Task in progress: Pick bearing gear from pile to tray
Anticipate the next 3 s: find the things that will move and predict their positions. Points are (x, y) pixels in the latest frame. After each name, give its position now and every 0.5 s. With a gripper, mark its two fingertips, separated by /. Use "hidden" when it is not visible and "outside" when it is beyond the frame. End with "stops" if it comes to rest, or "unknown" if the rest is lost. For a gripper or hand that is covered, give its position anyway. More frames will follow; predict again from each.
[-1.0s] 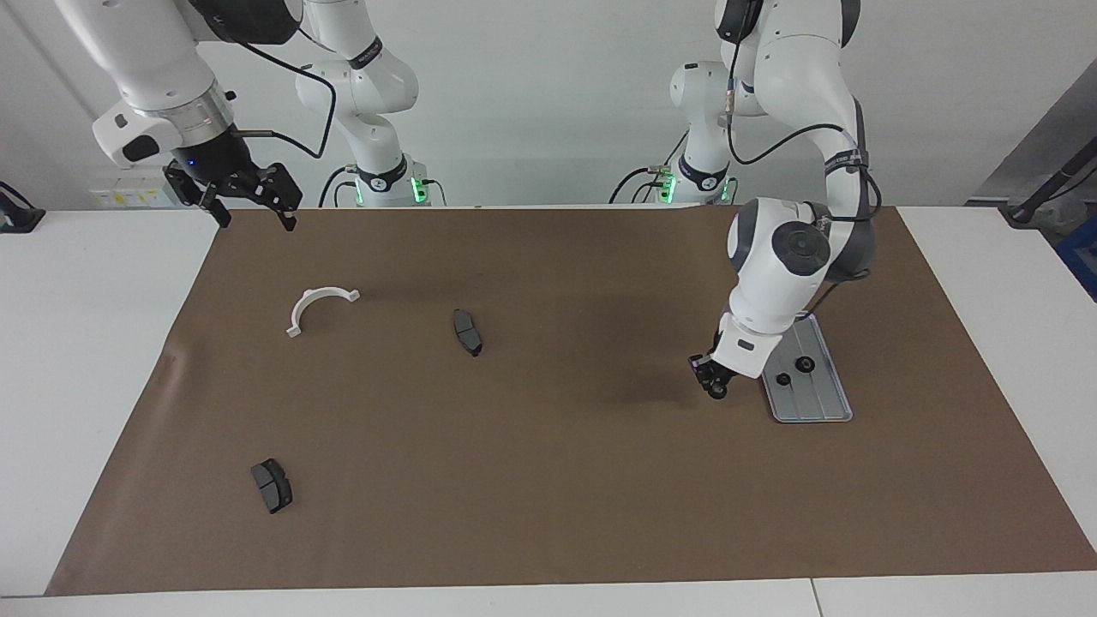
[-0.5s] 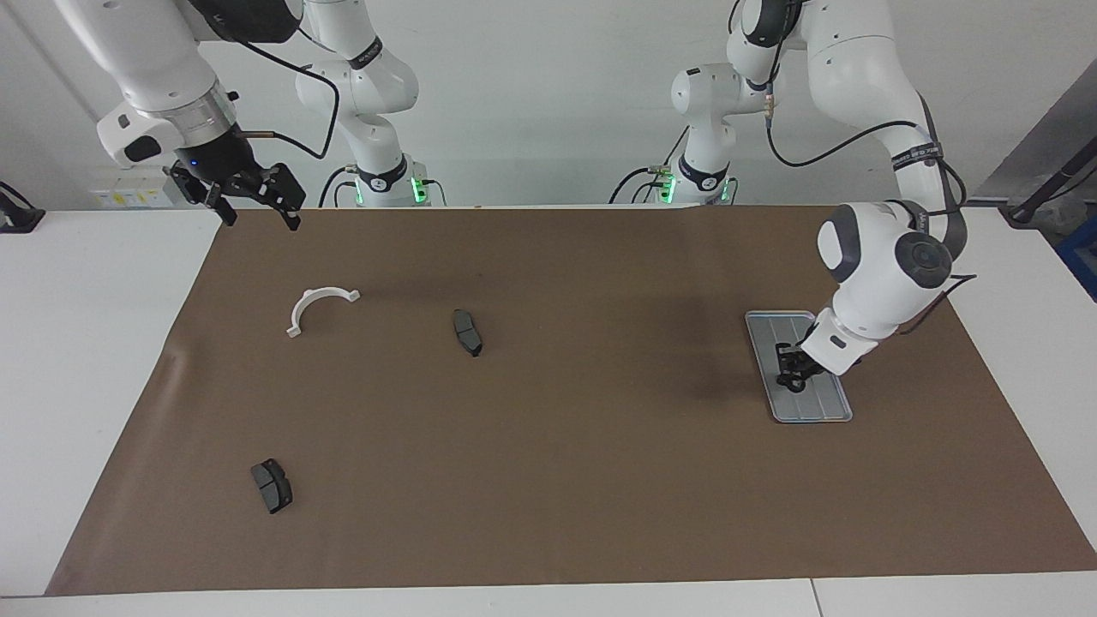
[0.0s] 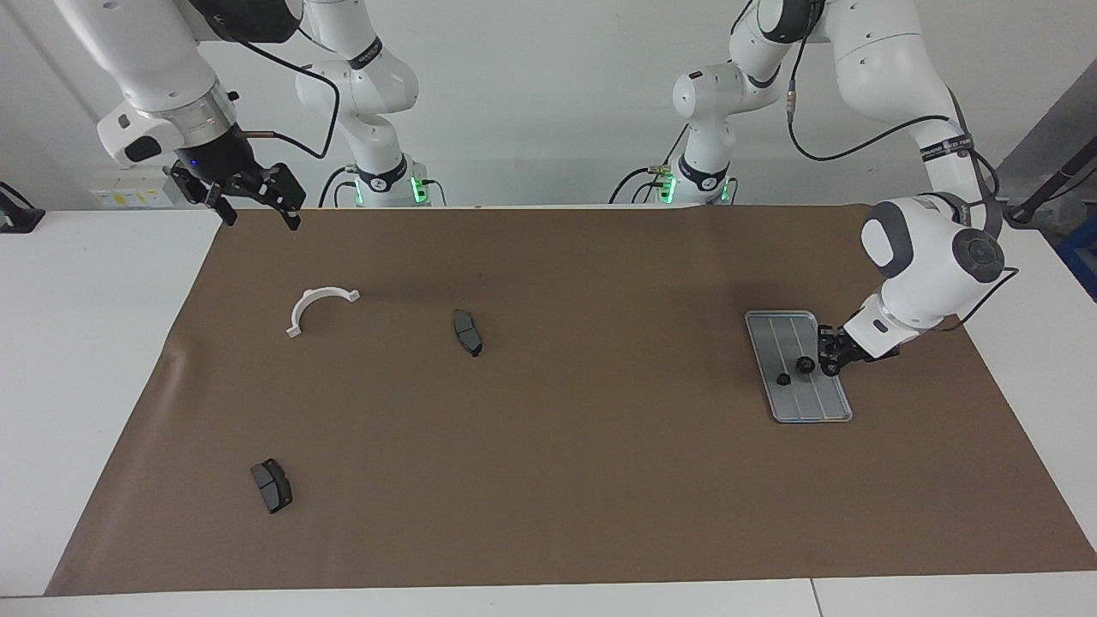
small black bearing gear: (830, 367) (807, 346) (785, 336) (771, 338) stops
robot's left gripper: (824, 359)/(841, 362) (804, 332)/(819, 335) (777, 327)/(792, 329) (770, 328)/(801, 331) (803, 312)/(842, 316) (836, 255)/(894, 260) (841, 237)/(902, 242)

